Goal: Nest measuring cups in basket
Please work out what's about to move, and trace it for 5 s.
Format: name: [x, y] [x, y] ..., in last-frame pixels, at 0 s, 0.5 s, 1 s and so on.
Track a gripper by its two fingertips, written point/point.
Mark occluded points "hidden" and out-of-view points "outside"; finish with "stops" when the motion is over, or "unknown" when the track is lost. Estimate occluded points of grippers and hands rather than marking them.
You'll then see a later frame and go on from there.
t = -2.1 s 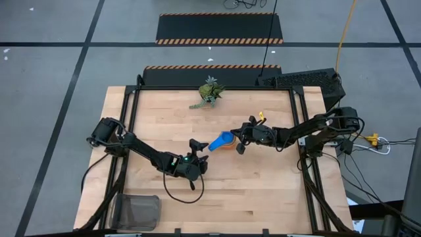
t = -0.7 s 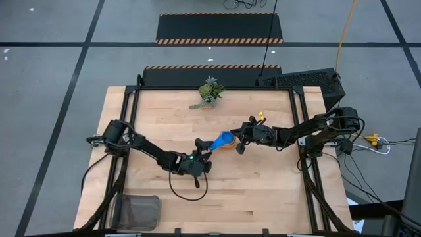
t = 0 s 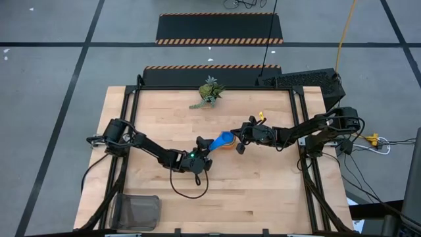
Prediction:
nested colorful measuring cups: [224, 140] [224, 140] [226, 140] [227, 140] [230, 146] [230, 155] [230, 154] [230, 153] stops
robot's left gripper: [213, 140]/[211, 148] [214, 142]/[212, 147] [214, 143]/[213, 147] [216, 143]/[215, 146] [216, 145]/[216, 148] [216, 144]/[216, 147] [216, 144]/[216, 146] [216, 143]/[216, 146] [216, 144]/[216, 147] [217, 144]/[217, 148] [218, 141]/[220, 151]
robot's right gripper: [231, 132]/[231, 132] [231, 132]/[231, 132] [232, 132]/[232, 132] [232, 130]/[232, 130] [230, 131]/[233, 126] [227, 147]/[231, 134] [218, 157]/[220, 145] [219, 152]/[220, 145] [220, 148]/[221, 142] stops

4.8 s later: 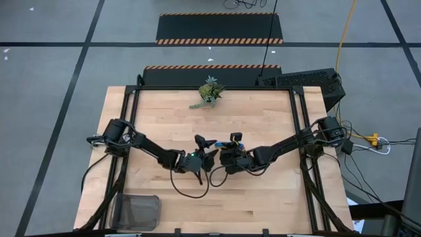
nested colorful measuring cups: [231, 150] [231, 150] [231, 150] [230, 153] [229, 158] [215, 168] [194, 189] [171, 208] [150, 196] [143, 194] [139, 206]
robot's left gripper: [217, 141]/[218, 149] [218, 141]/[219, 148] [219, 144]/[219, 147] [219, 144]/[220, 147] [217, 147]/[217, 150] [202, 158]/[202, 161] [182, 176]/[183, 179] [159, 196]/[159, 198] [143, 179]/[142, 181] [138, 175]/[137, 177] [135, 189]/[134, 191]
robot's right gripper: [222, 146]/[222, 143] [221, 147]/[222, 144] [221, 147]/[222, 144] [221, 150]/[223, 143] [233, 150]/[237, 140] [244, 160]/[247, 150] [245, 169]/[248, 159] [236, 175]/[238, 166] [231, 178]/[233, 170] [231, 173]/[234, 165] [228, 162]/[231, 156]

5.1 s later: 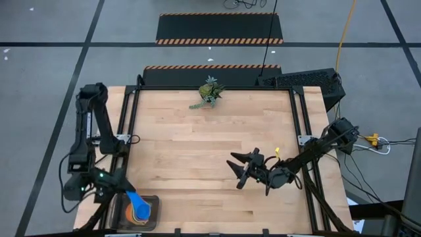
nested colorful measuring cups: [138, 209] [146, 210] [149, 207] [164, 195] [176, 184] [180, 181] [183, 177] [184, 174] [182, 178] [182, 179] [179, 185]
gray mesh basket: [136, 213] [136, 213] [138, 213] [153, 202] [165, 193] [169, 190] [173, 187] [176, 185] stops
robot's left gripper: [135, 192]/[134, 193] [140, 194]/[139, 196] [141, 192]/[141, 193] [155, 181]/[155, 182] [164, 175]/[164, 177] [167, 174]/[167, 176] [169, 172]/[170, 174] [171, 166]/[172, 168] [169, 170]/[169, 171] [170, 171]/[169, 173] [169, 174]/[168, 177]
robot's right gripper: [227, 161]/[231, 154] [226, 161]/[230, 154] [225, 157]/[230, 151] [224, 159]/[228, 152] [229, 155]/[233, 147] [232, 156]/[236, 147] [234, 158]/[238, 149] [234, 158]/[238, 149] [233, 153]/[238, 144] stops

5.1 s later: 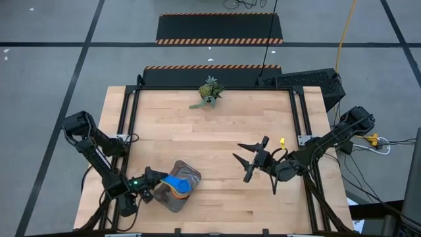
nested colorful measuring cups: [178, 186] [174, 188] [171, 188] [170, 187] [170, 187] [170, 189] [171, 192] stops
robot's left gripper: [168, 175]/[167, 178] [167, 176]/[165, 183] [160, 174]/[157, 182] [157, 168]/[154, 179] [155, 159]/[155, 164] [161, 168]/[160, 172] [159, 175]/[158, 179] [158, 182]/[156, 186] [156, 176]/[155, 180] [155, 174]/[154, 178] [156, 179]/[154, 183]

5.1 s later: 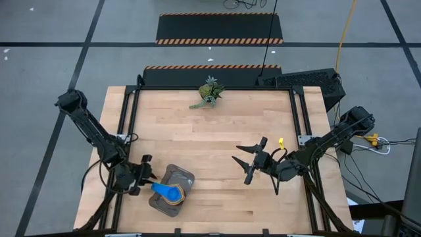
nested colorful measuring cups: [170, 193] [172, 195] [174, 196] [173, 198] [174, 198] [174, 198] [174, 198] [174, 198] [173, 200] [170, 207] [170, 209]
gray mesh basket: [172, 190] [173, 191] [173, 192] [174, 193] [174, 193] [174, 193] [174, 193] [174, 193] [173, 194] [172, 202] [171, 205]
robot's left gripper: [156, 179]/[155, 183] [156, 186]/[154, 190] [157, 190]/[154, 194] [155, 197]/[152, 201] [157, 190]/[155, 194] [162, 190]/[159, 194] [159, 204]/[157, 208] [159, 202]/[157, 207] [162, 197]/[160, 202] [164, 195]/[162, 200] [165, 232]/outside
robot's right gripper: [232, 156]/[236, 147] [232, 156]/[236, 147] [232, 156]/[236, 147] [232, 156]/[236, 147] [232, 156]/[236, 147] [224, 163]/[226, 153] [197, 162]/[200, 154] [191, 165]/[193, 159] [190, 171]/[192, 167] [192, 185]/[194, 181] [194, 189]/[195, 185]

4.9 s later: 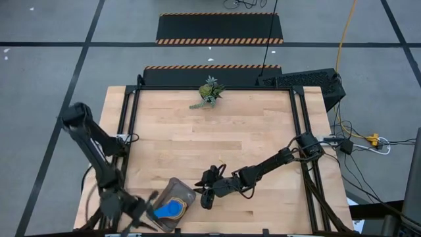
nested colorful measuring cups: [170, 209] [170, 209] [168, 206] [166, 201] [165, 201] [162, 202] [159, 202] [155, 203] [151, 205] stops
gray mesh basket: [171, 205] [171, 204] [170, 202] [169, 198] [169, 198] [166, 199] [163, 200] [159, 201] [155, 203] stops
robot's left gripper: [162, 225]/[158, 230] [174, 236]/outside [168, 231]/[167, 236] [154, 213]/[153, 219] [152, 202]/[151, 207] [153, 179]/[154, 185] [152, 165]/[153, 170] [152, 158]/[154, 162] [155, 153]/[157, 157] [171, 162]/[172, 167] [185, 174]/[185, 179]
robot's right gripper: [194, 189]/[195, 185] [193, 187]/[194, 183] [194, 193]/[196, 189] [196, 200]/[197, 196] [196, 199]/[197, 195] [192, 195]/[193, 192] [187, 200]/[188, 198] [181, 206]/[181, 203] [179, 206]/[180, 204] [186, 203]/[187, 199] [214, 178]/[215, 175]

